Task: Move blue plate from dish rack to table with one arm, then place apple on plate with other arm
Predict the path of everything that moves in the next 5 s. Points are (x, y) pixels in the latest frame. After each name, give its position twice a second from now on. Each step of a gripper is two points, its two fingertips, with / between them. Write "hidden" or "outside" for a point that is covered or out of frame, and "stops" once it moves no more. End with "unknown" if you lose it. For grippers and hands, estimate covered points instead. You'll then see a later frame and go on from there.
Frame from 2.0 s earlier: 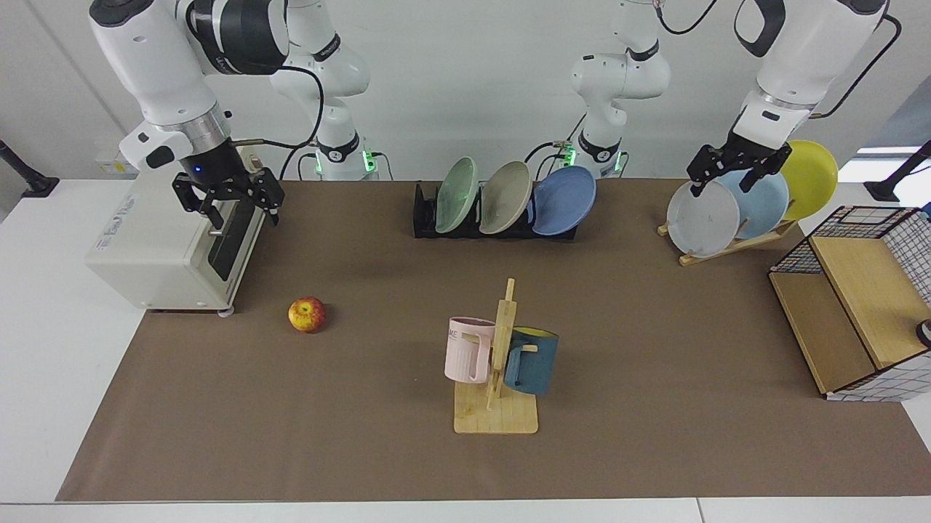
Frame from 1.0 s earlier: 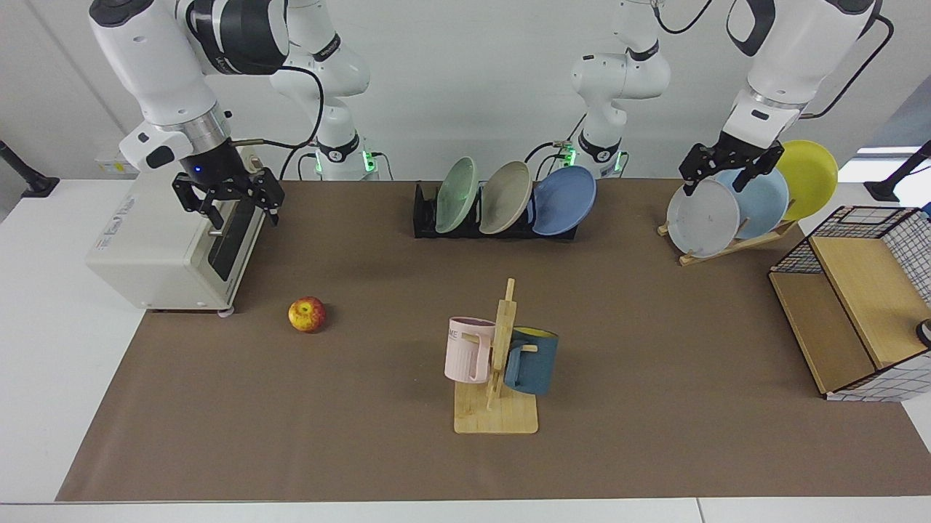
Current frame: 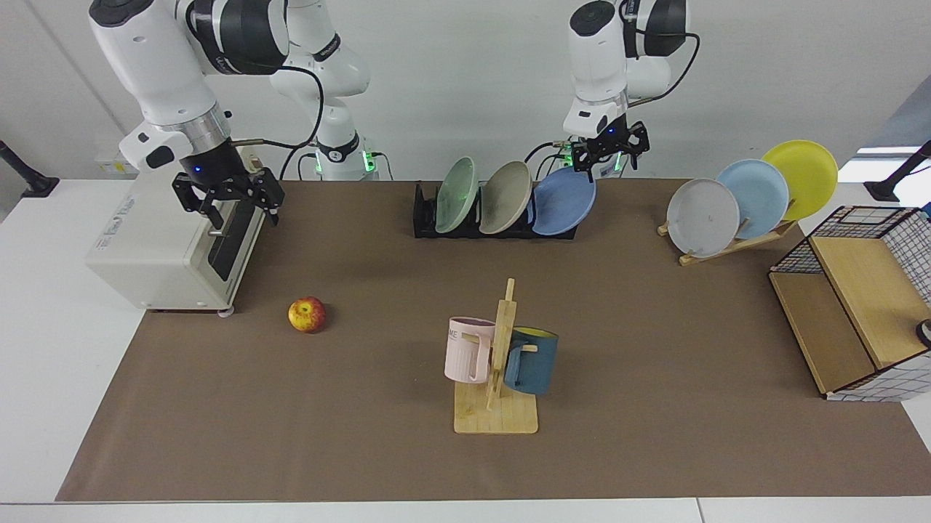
blue plate: (563, 200) (563, 200) (563, 200) (563, 200) (564, 198) (569, 193) (575, 202) (562, 242) (503, 264) (477, 282) (477, 283)
left gripper: (218, 227)/(275, 224) (218, 227)/(275, 224) (218, 227)/(275, 224) (218, 227)/(275, 224) (218, 227)/(275, 224) (218, 227)/(275, 224) (218, 227)/(275, 225) (225, 238)/(282, 235) (264, 283)/(317, 280) (278, 315)/(327, 313) (279, 320)/(324, 318)
right gripper: (591, 179)/(634, 170) (587, 186)/(630, 176) (579, 192)/(613, 183) (586, 192)/(598, 187) (589, 183)/(595, 179) (593, 171)/(599, 168) (602, 179)/(608, 176) (595, 224)/(601, 219) (535, 248)/(540, 244) (508, 268)/(512, 263) (514, 271)/(525, 266)

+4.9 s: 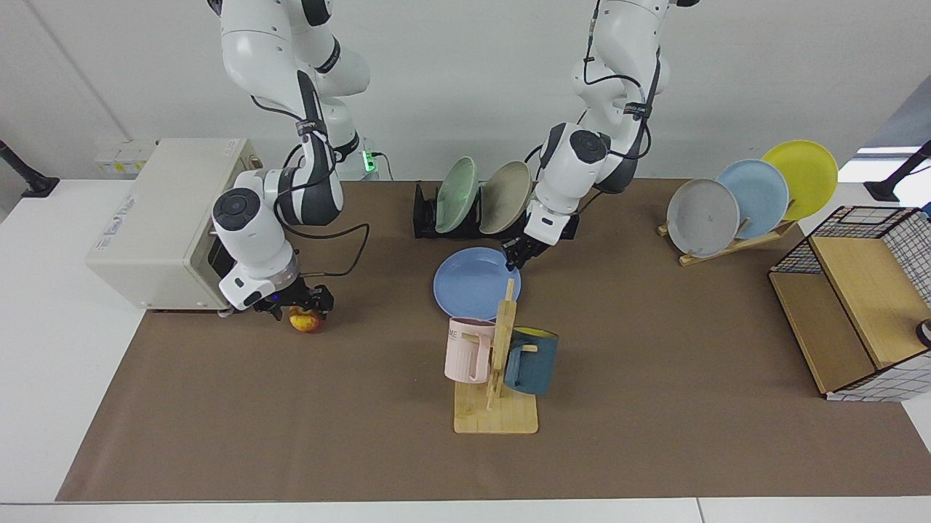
red-yellow apple: (305, 314) (305, 314) (311, 311) (391, 281) (447, 265) (469, 267) (474, 274) stops
left gripper: (278, 320)/(324, 318) (286, 320)/(324, 318) (294, 317)/(333, 315) (373, 287)/(412, 286) (429, 271)/(466, 270) (451, 273)/(488, 273) (455, 279)/(494, 280) (453, 278)/(496, 279) (408, 271)/(458, 269) (329, 275)/(384, 271) (237, 276)/(297, 273)
right gripper: (509, 270)/(515, 266) (541, 277)/(577, 266) (620, 254)/(665, 239) (682, 223)/(730, 215) (700, 211)/(749, 206) (693, 212)/(743, 208) (692, 212)/(742, 208) (690, 212)/(739, 209) (685, 214)/(734, 211) stops

